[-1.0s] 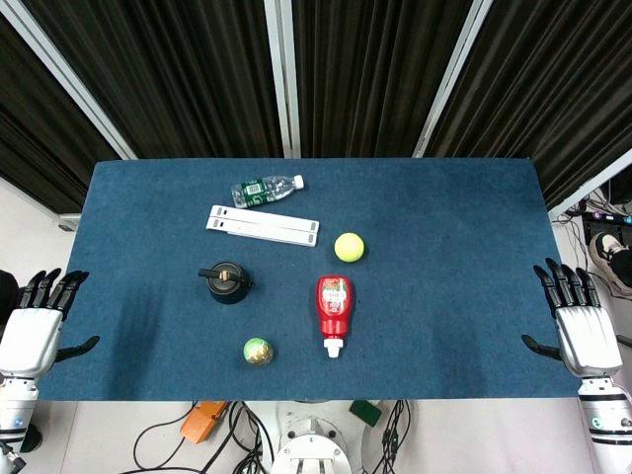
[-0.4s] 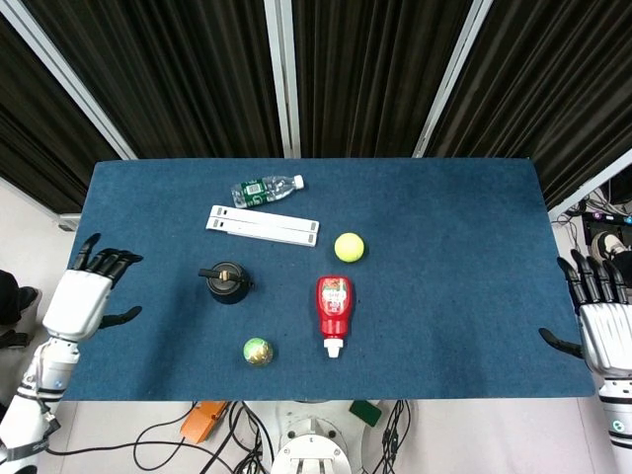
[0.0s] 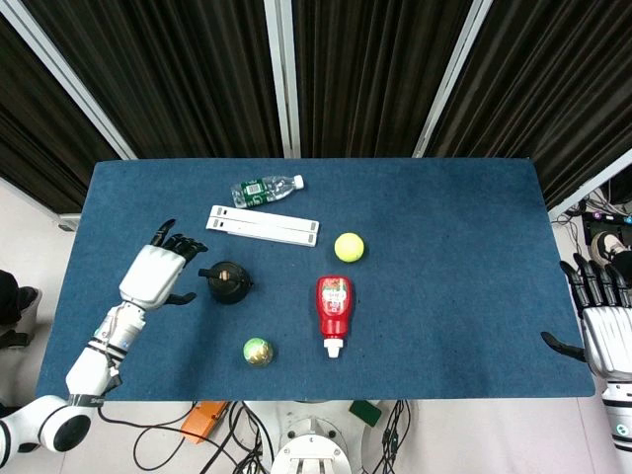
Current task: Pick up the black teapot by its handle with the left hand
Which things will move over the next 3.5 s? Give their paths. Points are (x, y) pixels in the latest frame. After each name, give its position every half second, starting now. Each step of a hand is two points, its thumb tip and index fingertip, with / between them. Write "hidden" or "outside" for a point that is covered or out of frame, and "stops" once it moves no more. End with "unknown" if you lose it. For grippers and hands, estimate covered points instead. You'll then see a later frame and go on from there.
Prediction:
black teapot: (228, 282) (228, 282) (228, 282) (228, 282) (228, 282) (220, 291) (203, 276) (197, 272)
left hand: (196, 294)/(207, 249) (215, 298)/(230, 257) (224, 300)/(234, 262) (226, 304)/(234, 271) (234, 309)/(234, 276) (256, 281)/(227, 274) (233, 264)/(208, 260) (219, 260)/(203, 257)

